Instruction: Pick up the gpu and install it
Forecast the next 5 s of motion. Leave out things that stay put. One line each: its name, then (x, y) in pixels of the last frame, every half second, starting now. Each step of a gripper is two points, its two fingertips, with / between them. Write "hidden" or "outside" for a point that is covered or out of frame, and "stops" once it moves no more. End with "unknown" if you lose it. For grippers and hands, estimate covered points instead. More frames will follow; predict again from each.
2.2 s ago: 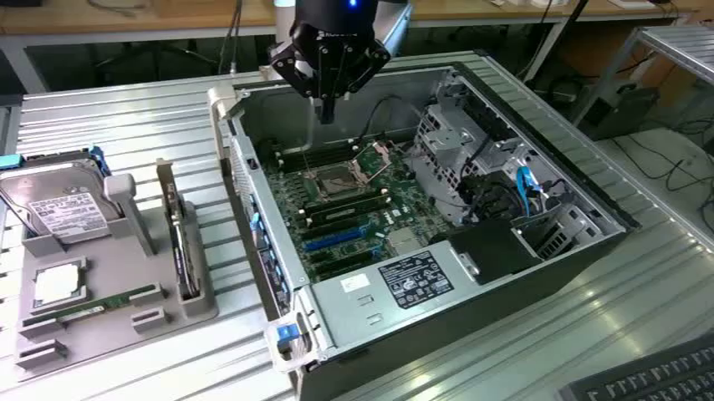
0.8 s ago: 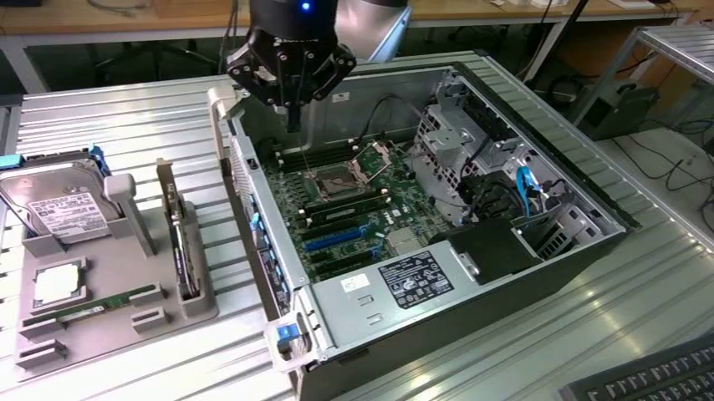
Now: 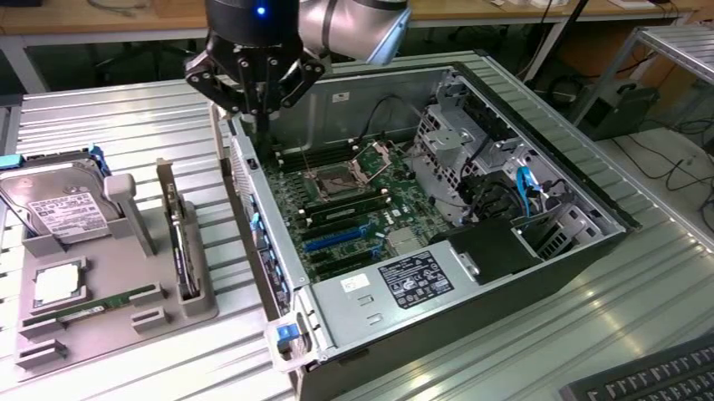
gripper: (263, 136)/(263, 136) (239, 143)/(239, 143) (213, 157)/(213, 157) (193, 168)/(192, 168) (173, 178)/(172, 178) (172, 178)/(171, 178) (173, 178)/(170, 179) (185, 177)/(158, 182) (184, 185)/(157, 190) (180, 193)/(154, 197) (176, 202)/(150, 207)

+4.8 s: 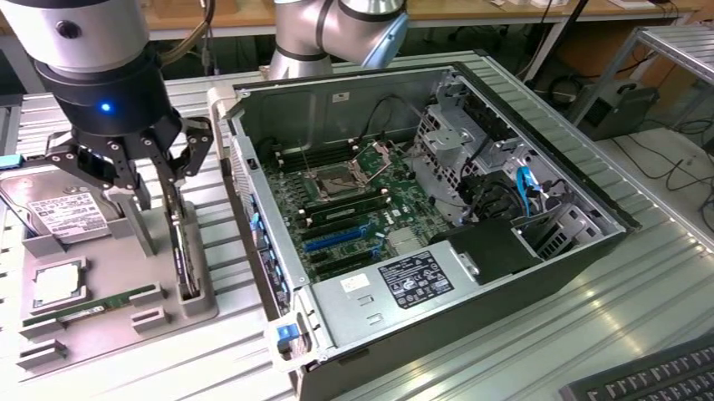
gripper: (177, 199)/(151, 203) (176, 206)/(150, 210) (178, 210)/(153, 215) (181, 216)/(156, 221) (184, 222)/(160, 227) (187, 228)/(164, 233) (190, 234)/(167, 239) (191, 238)/(169, 243) (192, 242)/(170, 247) stops

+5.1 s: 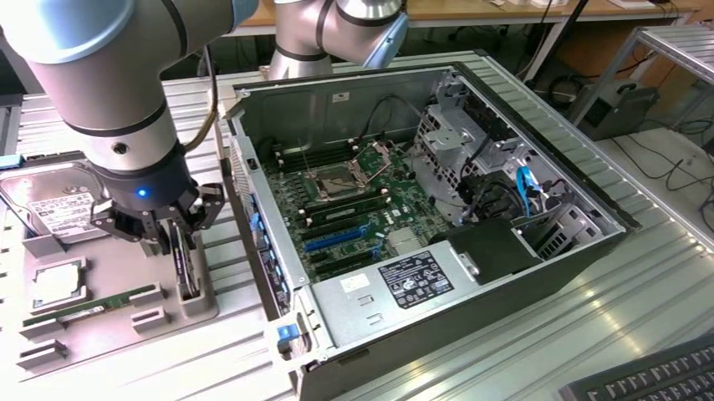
graphics card with metal bracket: (181, 242) (181, 242) (181, 242) (181, 242) (180, 241) (180, 241) (178, 238) (175, 232) (172, 225) (167, 213) (167, 198)
gripper: (193, 245)/(171, 249) (189, 246)/(174, 249) (189, 246)/(175, 249) (189, 246)/(175, 249) (188, 246)/(175, 249) (188, 246)/(175, 249) (187, 242)/(173, 245) (185, 235)/(170, 238) (182, 228)/(167, 232) (178, 217)/(162, 220) (173, 201)/(156, 204)

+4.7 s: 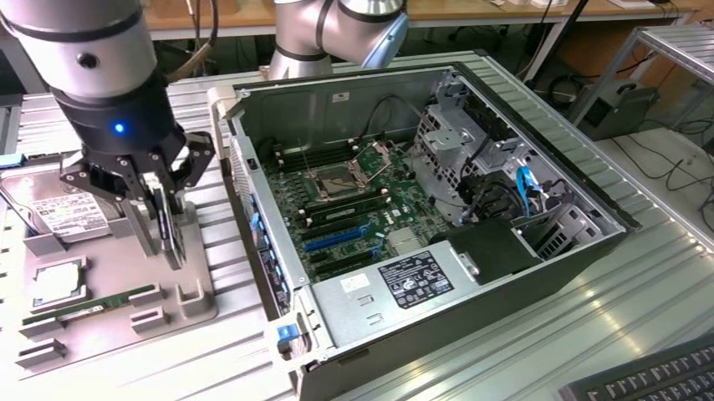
graphics card with metal bracket: (165, 208) (168, 192) (171, 176) (176, 158) (192, 142) (214, 131) (238, 126) (262, 126) (286, 128) (307, 130) (326, 132)
gripper: (175, 209)/(159, 213) (172, 195)/(155, 199) (174, 179)/(157, 183) (184, 154)/(166, 158) (197, 136)/(179, 139) (219, 121)/(201, 124) (242, 115)/(225, 118) (264, 111)/(248, 114) (286, 110)/(271, 113) (306, 113)/(291, 116) (324, 116)/(310, 119)

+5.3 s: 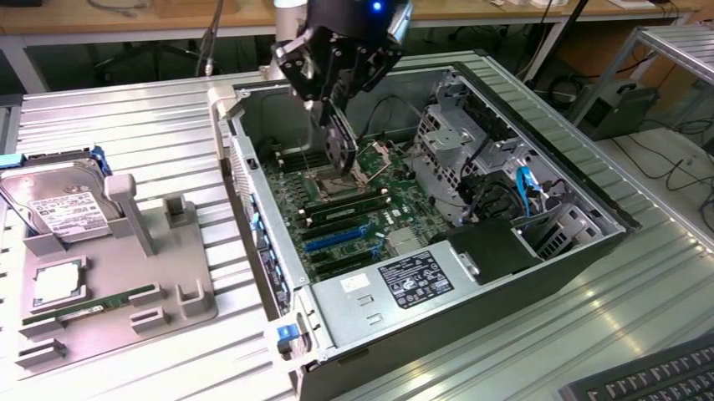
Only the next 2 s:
graphics card with metal bracket: (338, 134) (357, 137) (373, 139) (381, 142) (386, 144)
gripper: (334, 118)/(321, 120) (355, 121)/(342, 123) (374, 127)/(362, 129) (389, 135)/(377, 138) (390, 136)/(378, 138)

